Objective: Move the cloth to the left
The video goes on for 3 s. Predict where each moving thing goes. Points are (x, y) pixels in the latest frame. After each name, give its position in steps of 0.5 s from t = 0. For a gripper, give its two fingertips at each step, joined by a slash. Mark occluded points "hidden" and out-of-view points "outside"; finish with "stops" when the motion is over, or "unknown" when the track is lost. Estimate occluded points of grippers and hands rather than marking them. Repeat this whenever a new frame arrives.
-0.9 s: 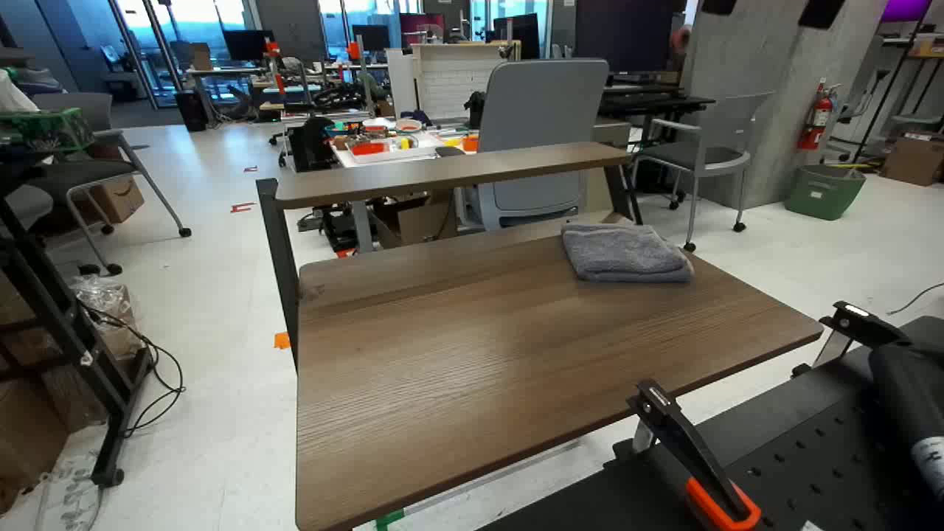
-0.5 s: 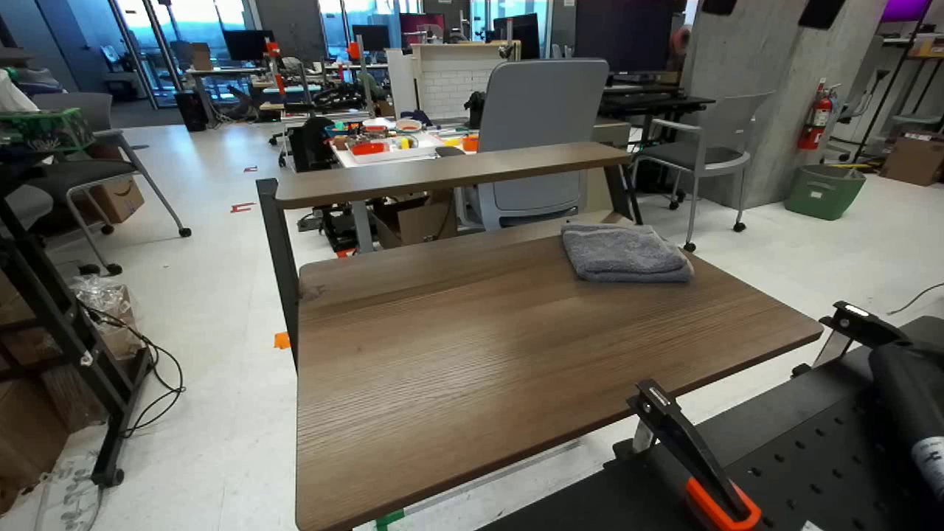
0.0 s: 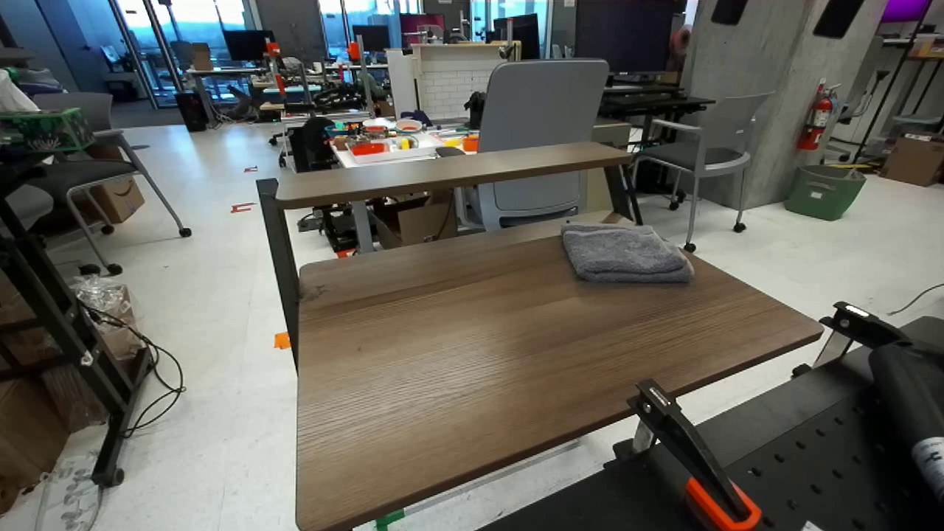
folded gray cloth: (624, 252) (624, 252) (624, 252) (624, 252) (624, 252) (607, 261) (561, 282)
gripper: (826, 34)/(732, 23) (784, 96)/(699, 88) (711, 178)/(644, 170) (685, 225)/(626, 218) (665, 248)/(610, 241) (639, 273)/(584, 267) (597, 299)/(539, 298)

